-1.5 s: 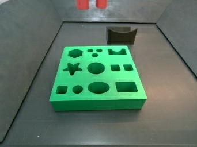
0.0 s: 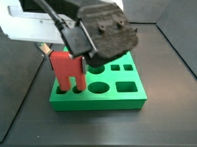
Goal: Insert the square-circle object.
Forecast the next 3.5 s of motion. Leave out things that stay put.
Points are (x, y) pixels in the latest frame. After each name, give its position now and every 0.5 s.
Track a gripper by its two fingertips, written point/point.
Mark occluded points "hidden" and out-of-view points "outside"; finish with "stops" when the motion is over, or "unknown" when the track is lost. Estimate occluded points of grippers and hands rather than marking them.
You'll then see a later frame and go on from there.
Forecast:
red square-circle peg: (68, 69) (66, 70) (64, 71) (62, 72) (61, 72) (61, 72) (60, 74) (60, 77)
robot gripper: (52, 69)/(85, 73) (50, 71)/(83, 74) (47, 72)/(81, 74) (45, 73)/(79, 75) (44, 73)/(78, 75) (44, 73)/(78, 75) (44, 74)/(77, 77) (45, 77)/(77, 81)

